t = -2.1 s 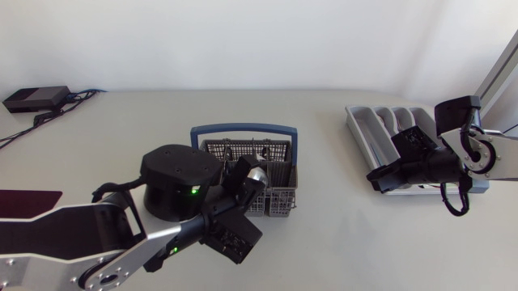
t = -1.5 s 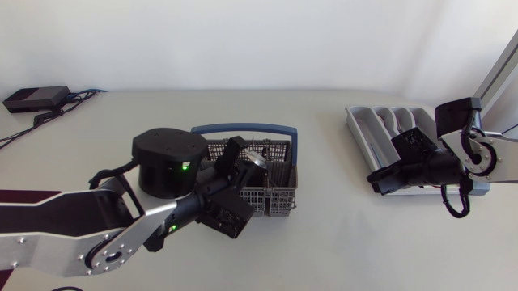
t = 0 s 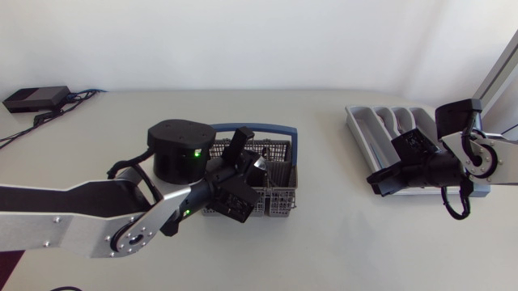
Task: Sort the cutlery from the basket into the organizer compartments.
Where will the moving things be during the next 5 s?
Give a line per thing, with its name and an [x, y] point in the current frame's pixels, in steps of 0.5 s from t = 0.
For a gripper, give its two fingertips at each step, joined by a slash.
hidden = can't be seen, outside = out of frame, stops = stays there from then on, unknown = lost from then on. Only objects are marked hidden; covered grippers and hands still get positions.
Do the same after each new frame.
metal spoon: [265, 175] [265, 175] [266, 157] [267, 153] [272, 160] [309, 179] [329, 179] [332, 185] [329, 187] [328, 187] [334, 182]
robot's left gripper: [267, 147]/[249, 176] [267, 146]/[248, 176] [266, 122]/[247, 159] [243, 99]/[225, 146] [243, 109]/[235, 165] [274, 159]/[274, 159] [291, 164]/[291, 164] [297, 169]/[297, 169] [292, 176]/[292, 176] [293, 174]/[293, 174] [299, 156]/[299, 156]
robot's right gripper: [366, 182]/[385, 173] [365, 184]/[385, 175] [364, 183]/[384, 174] [363, 182]/[383, 173] [365, 179]/[386, 166] [368, 188]/[390, 167] [352, 202]/[373, 172] [330, 201]/[346, 174] [319, 193]/[326, 178] [320, 186]/[321, 184] [321, 186]/[322, 184]

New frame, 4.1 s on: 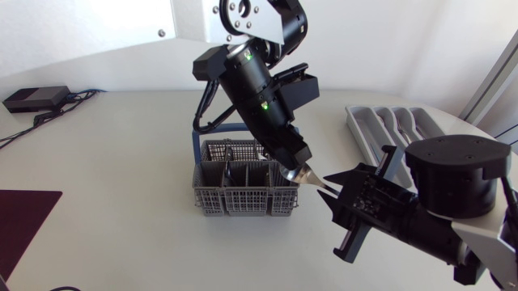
metal spoon: [328, 188] [328, 187] [340, 177] [369, 153] [399, 129] [401, 126] [397, 127] [393, 129] stops
robot's left gripper: [292, 174]/[292, 174] [293, 175]/[293, 175] [301, 138]/[301, 138] [267, 53]/[267, 53] [226, 73]/[253, 100] [221, 100]/[249, 132] [226, 115]/[254, 147] [228, 114]/[256, 148] [227, 127]/[254, 159] [239, 131]/[269, 165] [234, 124]/[266, 155]
robot's right gripper: [319, 193]/[325, 180] [320, 185]/[321, 184] [322, 185]/[322, 184] [368, 164]/[369, 163] [395, 126]/[396, 126] [393, 123]/[394, 123] [387, 129]/[388, 129] [383, 129]/[387, 129] [386, 131]/[405, 131] [381, 140]/[403, 138] [379, 138]/[402, 135]

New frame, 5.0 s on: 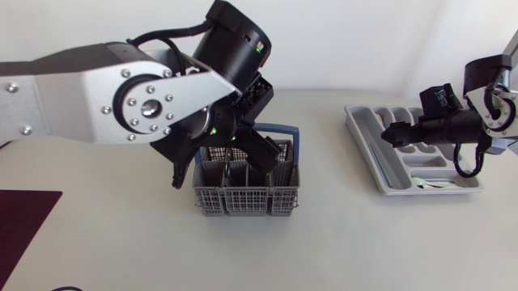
gray cutlery basket with blue handle: [246, 172] [246, 172] [246, 172] [251, 173] stops
robot's left gripper: [234, 124]/[266, 155] [231, 126]/[263, 154] [234, 127]/[263, 151] [240, 132]/[254, 144] [240, 136]/[254, 148] [223, 116]/[251, 143] [197, 147]/[221, 178] [180, 135]/[205, 162] [177, 130]/[204, 164] [176, 140]/[203, 174] [178, 142]/[205, 177]
robot's right gripper: [379, 138]/[402, 135] [375, 141]/[398, 137] [374, 142]/[397, 139] [373, 145]/[396, 141] [370, 148]/[393, 144] [347, 152]/[369, 141] [300, 170]/[320, 151] [271, 161]/[292, 144] [251, 155]/[272, 138] [250, 147]/[261, 139] [254, 144]/[255, 143]

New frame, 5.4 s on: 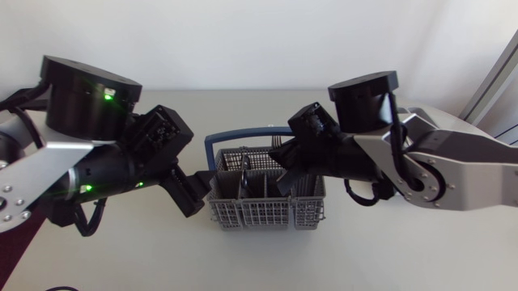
metal fork: [279, 161] [284, 175] [290, 178] [295, 171] [299, 158] [302, 149] [303, 150] [306, 147] [305, 152] [295, 167] [286, 182]
gray cutlery basket with blue handle: [265, 180] [271, 191] [275, 194] stops
robot's left gripper: [191, 145]/[217, 181] [210, 159]/[233, 194] [215, 155]/[237, 191] [225, 150]/[249, 190] [269, 146]/[290, 193] [297, 156]/[312, 203] [301, 178]/[305, 196] [304, 184]/[307, 196] [311, 197]/[312, 199] [297, 198]/[297, 199] [276, 222]/[276, 222]
robot's right gripper: [269, 154]/[269, 153] [267, 171]/[268, 171] [277, 167]/[277, 167] [273, 159]/[273, 159] [283, 143]/[283, 143] [279, 147]/[279, 147] [282, 147]/[282, 147] [282, 145]/[282, 145] [284, 147]/[284, 147] [302, 151]/[312, 125] [313, 194]/[326, 153]

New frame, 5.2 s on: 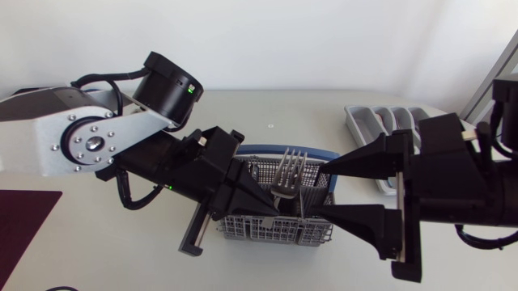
metal fork: [282, 188] [284, 187] [286, 186] [293, 185] [351, 148] [409, 111] [425, 108] [423, 114] [418, 119] [416, 126] [419, 132]
robot's left gripper: [276, 222]/[276, 222] [280, 220]/[280, 220] [281, 221]/[281, 221] [279, 203]/[276, 221] [248, 124]/[257, 158] [214, 108]/[231, 142] [207, 115]/[228, 158] [203, 117]/[224, 162] [197, 122]/[218, 168] [197, 121]/[218, 168] [193, 122]/[215, 169]
robot's right gripper: [307, 212]/[318, 171] [278, 212]/[286, 181] [269, 208]/[271, 202] [271, 205]/[271, 205] [326, 175]/[326, 175] [411, 116]/[411, 116] [418, 120]/[418, 120] [425, 120]/[425, 120] [411, 127]/[411, 127] [409, 135]/[409, 135] [400, 135]/[416, 132]

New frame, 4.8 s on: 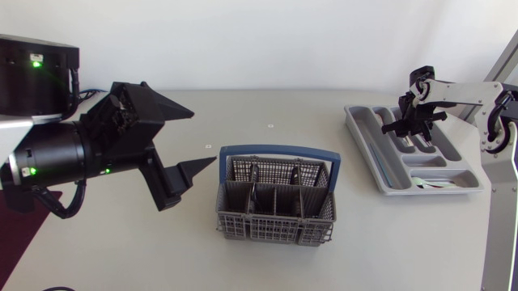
gray cutlery basket with blue handle: [278, 196] [278, 196] [278, 196] [276, 195] [269, 190] [256, 172] stops
robot's left gripper: [196, 121]/[217, 168] [194, 135]/[215, 182] [213, 176]/[231, 220] [220, 195]/[234, 231] [213, 180]/[228, 211] [205, 168]/[221, 199] [218, 132]/[243, 163] [222, 147]/[247, 172] [216, 152]/[240, 174] [225, 160]/[242, 177] [232, 163]/[239, 170]
robot's right gripper: [402, 138]/[411, 136] [393, 119]/[415, 114] [370, 151]/[393, 142] [350, 185]/[370, 171] [321, 202]/[338, 184] [310, 177]/[327, 162] [326, 185]/[345, 169] [333, 191]/[352, 175] stops

